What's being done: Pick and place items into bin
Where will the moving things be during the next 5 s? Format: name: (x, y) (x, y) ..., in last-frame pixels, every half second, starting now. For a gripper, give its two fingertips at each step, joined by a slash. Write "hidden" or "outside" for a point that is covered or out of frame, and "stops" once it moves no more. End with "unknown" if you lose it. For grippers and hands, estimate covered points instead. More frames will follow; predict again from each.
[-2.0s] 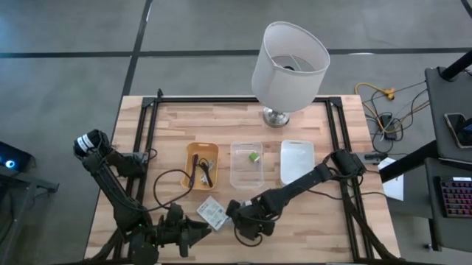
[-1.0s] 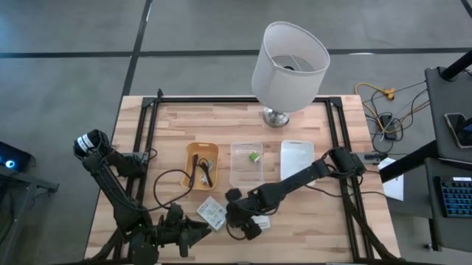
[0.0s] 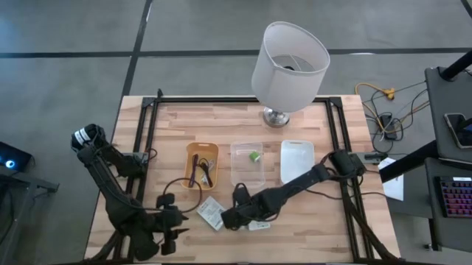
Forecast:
robot's left gripper: (188, 220)/(189, 229) (191, 228)/(191, 237) (194, 226)/(196, 234) (197, 224)/(199, 231) (197, 223)/(199, 230) (197, 223)/(199, 230) (197, 223)/(199, 230) (197, 223)/(199, 230) (197, 223)/(199, 231) (196, 227)/(198, 234) (195, 227)/(197, 234)
robot's right gripper: (229, 216)/(238, 211) (242, 229)/(238, 220) (245, 222)/(234, 215) (247, 226)/(234, 220) (245, 228)/(234, 223) (246, 226)/(237, 221) (243, 230)/(236, 223) (236, 209)/(233, 199) (248, 173)/(250, 164) (246, 169)/(247, 159) (242, 195)/(240, 179)

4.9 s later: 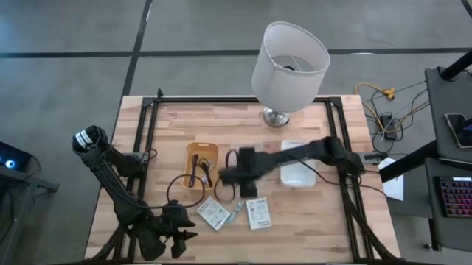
pale blue bundled cable: (235, 212) hidden hidden hidden hidden hidden hidden hidden hidden hidden (214, 172)
robot's left gripper: (195, 227)/(197, 234) (195, 226)/(197, 233) (197, 229)/(198, 236) (196, 228)/(198, 235) (196, 228)/(198, 235) (197, 227)/(199, 234) (197, 227)/(198, 235) (198, 225)/(200, 232) (203, 218)/(205, 225) (200, 213)/(202, 219) (186, 176)/(190, 180)
robot's right gripper: (245, 181)/(245, 166) (242, 218)/(236, 206) (239, 217)/(233, 208) (237, 214)/(235, 210) (235, 213)/(234, 212) (243, 211)/(243, 209) (264, 224)/(265, 223) (292, 229)/(294, 228) (310, 176)/(311, 176) (264, 186)/(265, 186) (226, 183)/(227, 182)

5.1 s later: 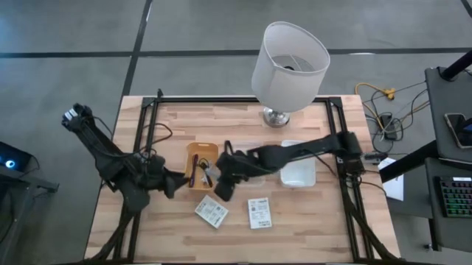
pale blue bundled cable: (214, 172) (193, 173) (191, 171) (189, 169) (194, 170) (201, 171) (206, 175) stops
robot's left gripper: (185, 175)/(189, 178) (186, 168)/(188, 170) (188, 167)/(192, 171) (188, 164)/(191, 166) (190, 160)/(190, 160) (200, 165)/(201, 166) (201, 165)/(207, 172) (194, 220)/(195, 224) (201, 228)/(201, 228) (207, 219)/(207, 219) (205, 221)/(205, 221)
robot's right gripper: (218, 180)/(219, 179) (196, 180)/(196, 179) (195, 174)/(196, 173) (195, 174)/(196, 173) (204, 177)/(209, 172) (219, 190)/(227, 182) (230, 203)/(236, 194) (227, 214)/(230, 207) (226, 205)/(226, 205) (226, 200)/(226, 200) (227, 201)/(227, 201)

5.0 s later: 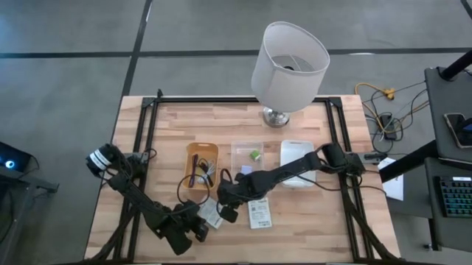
light blue cube: (246, 170) (245, 174) hidden (240, 180) stops
green cube: (255, 155) (256, 160) hidden (251, 179) stops
robot's left gripper: (205, 221)/(205, 221) (204, 223)/(204, 223) (205, 222)/(205, 222) (205, 222)/(205, 222) (206, 222)/(206, 222) (209, 225)/(209, 225) (208, 224)/(208, 224) (208, 224)/(208, 224) (209, 224)/(209, 224) (208, 228)/(208, 228) (189, 224)/(189, 224)
robot's right gripper: (227, 201)/(227, 201) (220, 206)/(220, 205) (217, 206)/(219, 201) (227, 217)/(228, 210) (221, 225)/(223, 215) (217, 231)/(220, 219) (212, 232)/(215, 220) (209, 232)/(213, 221) (210, 229)/(212, 220) (211, 223)/(212, 221) (224, 217)/(224, 215)

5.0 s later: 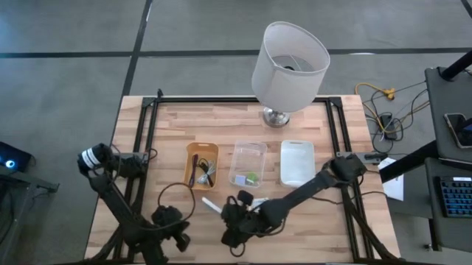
white labeled hard drive: (215, 208) (257, 196) (281, 169) (288, 166) (292, 165) (297, 166) stops
robot's left gripper: (189, 224)/(189, 224) (187, 223)/(187, 223) (186, 221)/(186, 221) (186, 221)/(186, 221) (186, 220)/(186, 220) (186, 220)/(186, 220) (187, 220)/(187, 220) (202, 229)/(202, 229) (237, 212)/(237, 212) (248, 217)/(248, 217) (248, 217)/(248, 217)
robot's right gripper: (224, 217)/(224, 215) (261, 207)/(263, 206) (283, 181)/(285, 180) (302, 167)/(304, 167) (292, 167)/(294, 167) (291, 173)/(298, 173) (297, 170)/(308, 166) (279, 219)/(284, 213) (278, 217)/(278, 217) (269, 215)/(269, 215) (271, 214)/(271, 214)

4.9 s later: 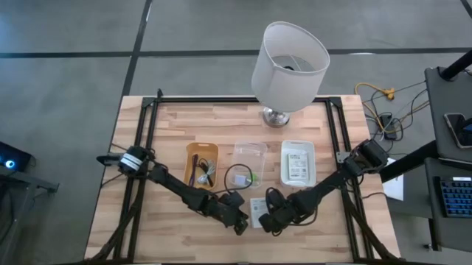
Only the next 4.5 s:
white labeled hard drive: (261, 212) (261, 212) (260, 212) (260, 212) (262, 212) (265, 211) (269, 211) (272, 211) stops
robot's left gripper: (248, 217)/(248, 217) (248, 214)/(248, 214) (246, 213)/(246, 213) (246, 213)/(246, 213) (248, 213)/(248, 213) (254, 212)/(254, 212) (260, 209)/(260, 209) (263, 207)/(263, 207) (267, 213)/(267, 213) (258, 214)/(258, 214)
robot's right gripper: (271, 214)/(271, 214) (272, 212)/(272, 212) (267, 213)/(267, 213) (269, 212)/(269, 212) (271, 212)/(271, 212) (272, 212)/(272, 212) (273, 206)/(273, 206) (274, 206)/(274, 206) (287, 215)/(287, 215) (282, 219)/(282, 219)

